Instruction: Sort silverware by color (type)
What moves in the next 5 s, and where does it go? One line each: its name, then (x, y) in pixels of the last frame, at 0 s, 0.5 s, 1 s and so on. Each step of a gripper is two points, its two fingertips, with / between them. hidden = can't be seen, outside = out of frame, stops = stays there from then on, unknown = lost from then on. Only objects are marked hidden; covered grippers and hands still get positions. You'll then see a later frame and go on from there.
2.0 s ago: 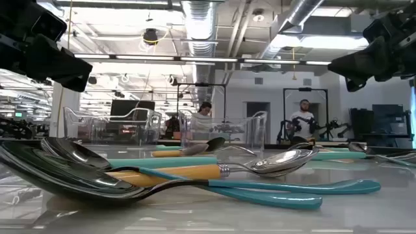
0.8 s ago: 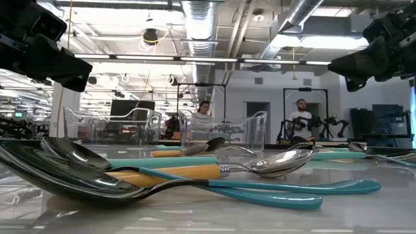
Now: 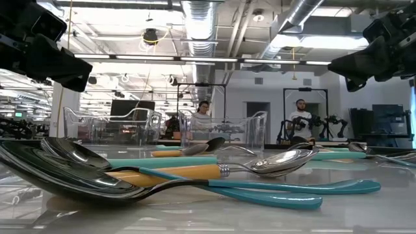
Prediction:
robot's left gripper: (87, 70)/(87, 70) (107, 74)/(106, 74) (105, 29)/(104, 28) outside (159, 40)/(160, 38) (159, 42)/(162, 32) (129, 68)/(120, 56) (114, 96)/(111, 88) (126, 96)/(122, 89) (126, 96)/(122, 89) (132, 92)/(129, 84)
robot's right gripper: (331, 68)/(328, 71) (331, 68)/(328, 71) (331, 68)/(328, 71) (321, 42)/(319, 47) (313, 61)/(315, 66) (329, 94)/(340, 99) (279, 69)/(287, 84) (325, 103)/(341, 109) (362, 132)/(382, 133) (365, 147)/(383, 149) (376, 163)/(383, 164)

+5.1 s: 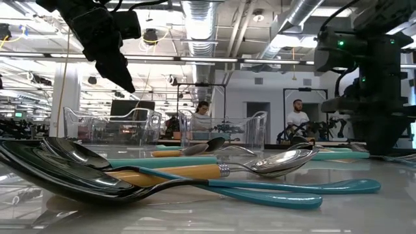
slim spoon with blue handle: (385, 157) (341, 126) (294, 62) hidden hidden hidden hidden hidden hidden hidden hidden
robot's left gripper: (133, 92)/(130, 84) (133, 92)/(129, 85) (143, 89)/(142, 82) (144, 89)/(142, 81) (151, 82)/(150, 76) (152, 82)/(151, 75) (152, 83)/(151, 75) (151, 82)/(150, 73) (146, 80)/(144, 61) (129, 69)/(135, 36) (119, 62)/(108, 27)
robot's right gripper: (374, 162)/(379, 163) (328, 120)/(329, 120) (294, 62)/(294, 63) outside outside outside outside outside outside outside (280, 26)/(246, 60)

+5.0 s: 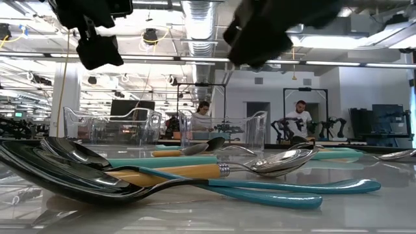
large dark spoon with blue handle: (176, 182) (176, 182) (175, 181) (175, 181) (160, 178) (158, 179) (158, 179) (156, 180) hidden hidden hidden
dark spoon with blue handle: (177, 177) (177, 177) (177, 177) (175, 177) (167, 174) (167, 174) (167, 174) (167, 176) (178, 176) (187, 175) (187, 175)
silver spoon with yellow handle: (195, 172) (195, 172) (195, 172) (193, 171) (181, 170) stops
robot's left gripper: (119, 63)/(109, 28) (125, 61)/(119, 28) (122, 60)/(118, 26) (122, 60)/(118, 27) (121, 59)/(117, 26) (120, 60)/(116, 26) (121, 60)/(116, 27) (121, 60)/(116, 29) (121, 61)/(116, 30) stops
robot's right gripper: (273, 28)/(241, 60) (331, 145)/(280, 146) (310, 183)/(274, 175) (314, 187)/(291, 180) (280, 175)/(278, 175) (228, 80)/(227, 84) (237, 118)/(222, 121) (230, 188)/(216, 180) (227, 186)/(226, 185) (249, 22)/(249, 25) outside

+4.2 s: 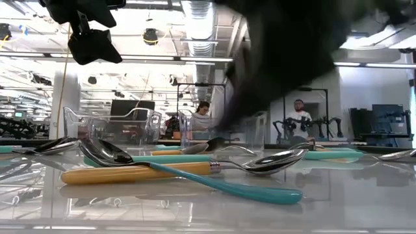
robot's left gripper: (121, 62)/(116, 32) (122, 62)/(116, 32) (124, 64)/(123, 35) (126, 67)/(134, 38) (116, 77)/(113, 56) (31, 112)/(32, 107) outside outside (21, 141)/(21, 141) (8, 151)/(7, 152) (5, 156)/(5, 157)
robot's right gripper: (221, 124)/(220, 124) outside outside outside outside (313, 7)/(328, 29) (299, 30)/(305, 48) (316, 40)/(319, 55) stops

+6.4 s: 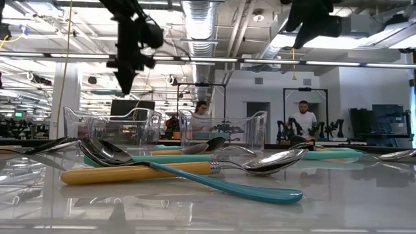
silver spoon with mint handle: (361, 155) (361, 155) (361, 155) (361, 155) (361, 155) (361, 155) (361, 155) (331, 121) (274, 58) (271, 70) (262, 74)
silver utensil with mint handle: (126, 93) (122, 127) (120, 136) (119, 139) (117, 142) stops
robot's left gripper: (124, 94)/(124, 94) (123, 109)/(120, 110) (131, 92)/(131, 89) (169, 22)/(165, 7) (179, 6)/outside (178, 11)/outside (179, 13)/outside (168, 18)/(164, 0) (203, 6)/outside (226, 60)/(215, 70) (233, 76)/(224, 86)
robot's right gripper: (290, 32)/(296, 48) (290, 30)/(297, 46) (291, 31)/(297, 47) (314, 72)/(325, 76) (329, 127)/(342, 126) (366, 130)/(363, 131) (370, 162)/(362, 157) (336, 120)/(336, 120) (269, 60)/(269, 63) (261, 67)/(262, 71) (262, 63)/(263, 66)

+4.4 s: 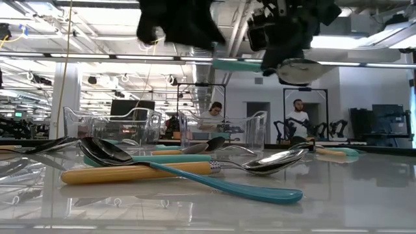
silver spoon with mint handle: (273, 69) (263, 73) (254, 77) (218, 78) (143, 76) (123, 104) (110, 125) (106, 137) (104, 142) stops
robot's left gripper: (223, 46)/(213, 53) (234, 75)/(224, 87) (227, 81)/(226, 83) (191, 86)/(190, 87) (121, 81)/(120, 81) (97, 105)/(95, 108) (99, 93)/(93, 102) (112, 77)/(114, 79) (135, 70)/(130, 60) (179, 125)/(162, 127) (201, 130)/(186, 132)
robot's right gripper: (265, 68)/(266, 72) (263, 62)/(264, 66) (259, 63)/(261, 69) (258, 48)/(263, 67) (272, 33)/(277, 51) (273, 39)/(278, 57) (274, 39)/(279, 57) (274, 39)/(279, 57) (268, 37)/(272, 53) (276, 26)/(279, 46) (286, 17)/(287, 40)

